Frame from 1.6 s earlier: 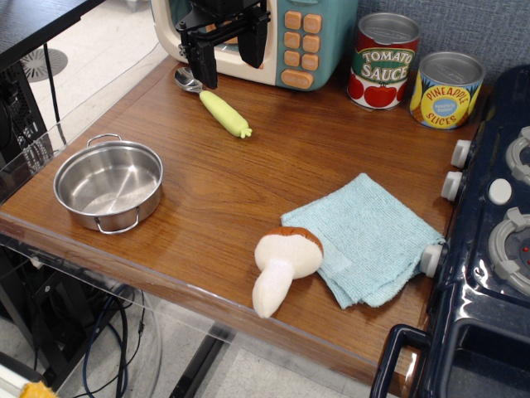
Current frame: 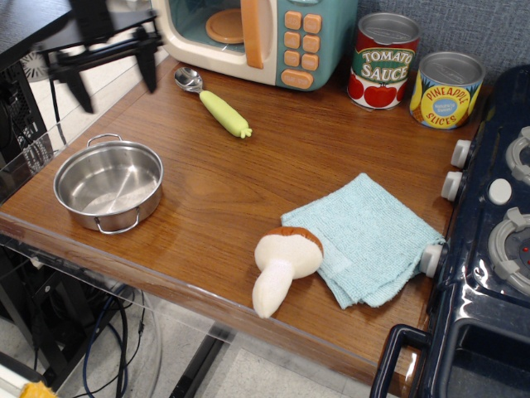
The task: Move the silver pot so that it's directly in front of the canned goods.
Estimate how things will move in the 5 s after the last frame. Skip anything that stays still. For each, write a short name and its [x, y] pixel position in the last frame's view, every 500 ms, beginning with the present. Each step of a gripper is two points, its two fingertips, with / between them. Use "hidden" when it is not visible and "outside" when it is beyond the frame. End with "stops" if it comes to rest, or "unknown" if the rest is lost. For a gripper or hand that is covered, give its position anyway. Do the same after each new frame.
silver pot: [109, 184] [109, 184] [109, 184] [112, 180] [123, 163] [130, 160] [160, 146] [241, 112] [319, 116] [348, 137] [347, 140]
black robot gripper: [89, 112]/[152, 91] [47, 149]/[112, 133] [41, 176]/[106, 165] [48, 195]/[105, 189] [70, 192]/[90, 187] [78, 188]/[93, 184] [107, 171]/[121, 166] [188, 141]/[200, 136] [268, 142]/[280, 137] [299, 160]/[313, 156] [293, 159]/[317, 152]

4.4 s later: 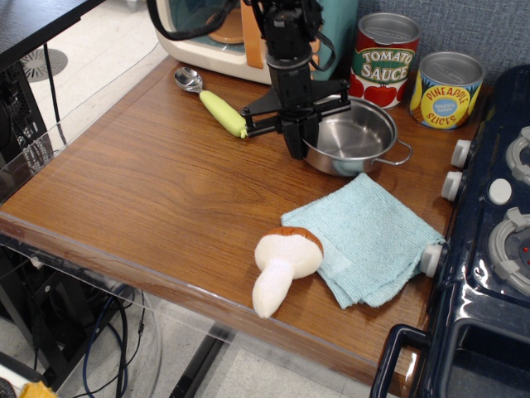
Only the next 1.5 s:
black robot gripper: [298, 159]/[312, 155] [297, 161]/[315, 156] [280, 151]/[322, 139] [267, 143]/[327, 125]

